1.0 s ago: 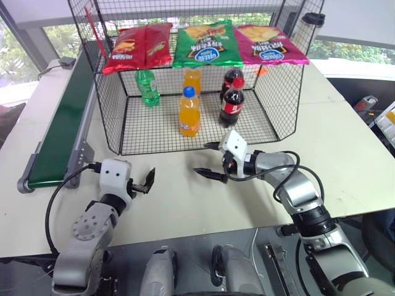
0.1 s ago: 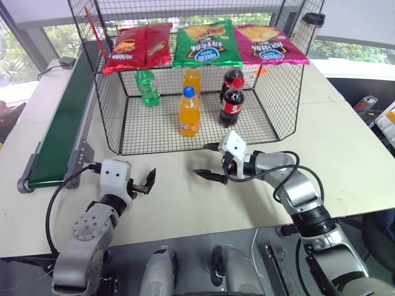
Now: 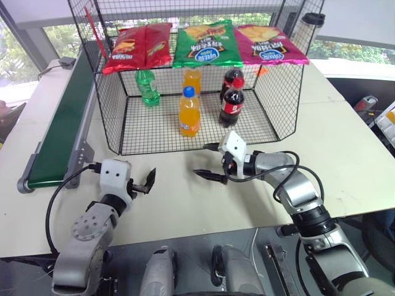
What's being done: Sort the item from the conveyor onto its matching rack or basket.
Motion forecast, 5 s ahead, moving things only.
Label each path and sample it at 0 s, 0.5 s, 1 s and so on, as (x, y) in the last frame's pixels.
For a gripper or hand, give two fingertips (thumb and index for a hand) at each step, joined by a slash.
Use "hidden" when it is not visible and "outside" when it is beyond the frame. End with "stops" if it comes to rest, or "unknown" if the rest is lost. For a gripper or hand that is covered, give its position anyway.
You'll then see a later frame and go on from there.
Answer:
green soda bottle with yellow cap: hidden (33, 47) (65, 51) (67, 64) (58, 82) (49, 106) (36, 132) (30, 155) (47, 141) (78, 117) (122, 117)
left gripper: (115, 164)/(155, 168) (73, 164)/(118, 162) (34, 172)/(81, 166) (25, 173)/(72, 167) (22, 170)/(69, 165) (18, 167)/(64, 161) (17, 164)/(59, 157) (26, 162)/(56, 154) (48, 148)/(79, 139) (78, 130)/(111, 122) (117, 127)/(144, 123)
right gripper: (202, 146)/(193, 171) (198, 147)/(191, 173) (190, 144)/(182, 171) (191, 145)/(184, 172) (194, 147)/(186, 174) (193, 149)/(186, 176) (194, 149)/(186, 176) (194, 149)/(187, 176) (196, 149)/(188, 176) (198, 149)/(191, 175) (203, 146)/(194, 171)
human hand: outside (17, 38)/(35, 39) (51, 44)/(71, 44) outside outside outside outside outside outside outside outside

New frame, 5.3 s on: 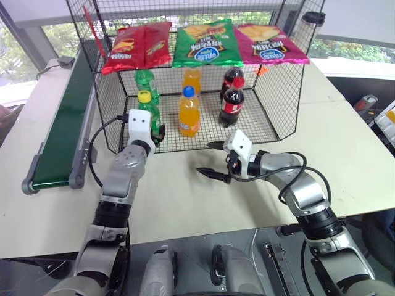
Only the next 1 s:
left gripper: (140, 126)/(164, 124) (136, 122)/(166, 121) (128, 120)/(163, 119)

